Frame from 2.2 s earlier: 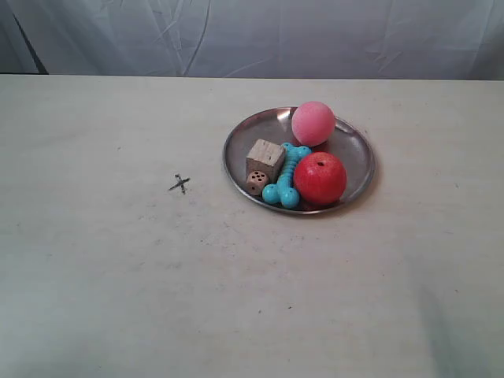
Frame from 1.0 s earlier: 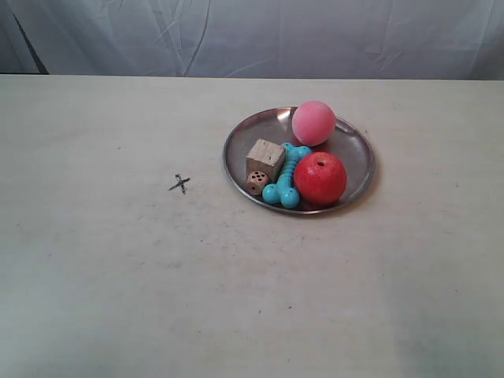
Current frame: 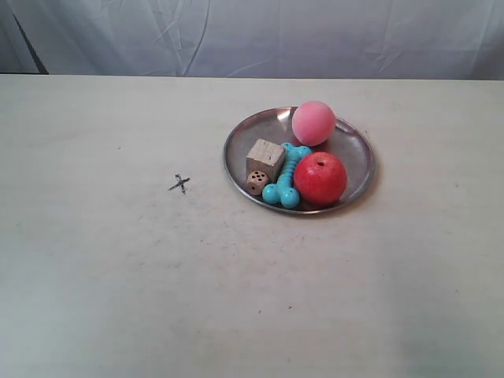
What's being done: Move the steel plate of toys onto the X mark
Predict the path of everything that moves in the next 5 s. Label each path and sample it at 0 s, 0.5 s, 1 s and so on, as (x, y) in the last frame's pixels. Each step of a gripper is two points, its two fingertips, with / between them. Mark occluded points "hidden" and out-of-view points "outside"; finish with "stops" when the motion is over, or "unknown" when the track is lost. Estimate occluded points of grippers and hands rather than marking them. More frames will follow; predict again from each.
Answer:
robot's left gripper: outside (92, 39)/(92, 39) (162, 90)/(162, 89) (230, 47)/(230, 47) (205, 99)/(206, 99) (171, 77)/(171, 77) (243, 94)/(243, 94) (243, 29)/(243, 29) (187, 12)/(187, 13) (100, 106)/(100, 106) (195, 120)/(196, 119)
robot's right gripper: outside (419, 143)/(419, 143) (383, 105)/(383, 105) (389, 126)/(389, 126) (383, 138)/(383, 138) (389, 120)/(389, 120) (391, 129)/(391, 129) (390, 132)/(390, 132) (385, 134)/(385, 134) (388, 132)/(388, 132) (383, 154)/(396, 160)

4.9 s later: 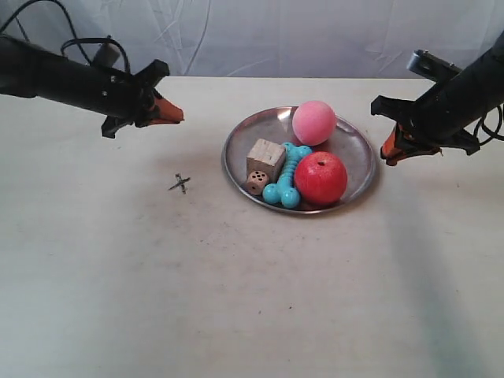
steel plate of toys: (299, 160) (299, 160) (302, 160) (304, 160) (306, 160) (305, 160) (299, 159) (260, 152) (209, 159) (174, 178) (167, 198)
robot's left gripper: (184, 116)/(184, 116) (214, 138)/(225, 134) (219, 161)/(230, 156) (229, 162)/(241, 157) (215, 136)/(229, 134) (233, 152)/(249, 146) (245, 154)/(248, 153) (204, 154)/(207, 153) (132, 141)/(136, 140) (92, 191)/(97, 190) (91, 195)/(95, 195)
robot's right gripper: (382, 155)/(388, 158) (374, 153)/(392, 166) (366, 167)/(383, 180) (366, 171)/(375, 178) (365, 173)/(373, 180) (363, 175)/(371, 182) (367, 176)/(369, 178) (335, 164)/(336, 165) (278, 162)/(279, 162) (255, 190)/(256, 191) (251, 199)/(252, 199)

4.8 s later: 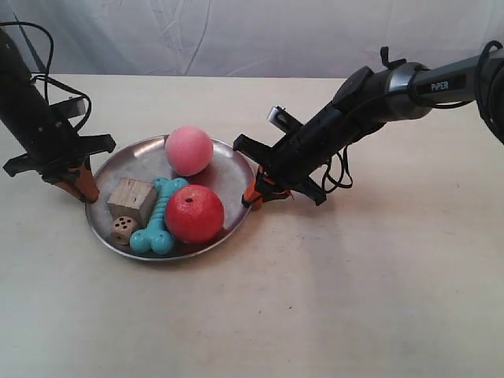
steel plate of toys: (170, 198) (163, 198) (157, 198) stops
robot's left gripper: (89, 200)/(94, 199) (85, 192)/(89, 191) (55, 190)/(74, 184) (49, 104)/(51, 103) outside outside outside outside outside outside outside
robot's right gripper: (251, 203)/(252, 204) (249, 195)/(261, 201) (249, 193)/(263, 199) (280, 128)/(282, 129) outside outside outside outside outside outside outside

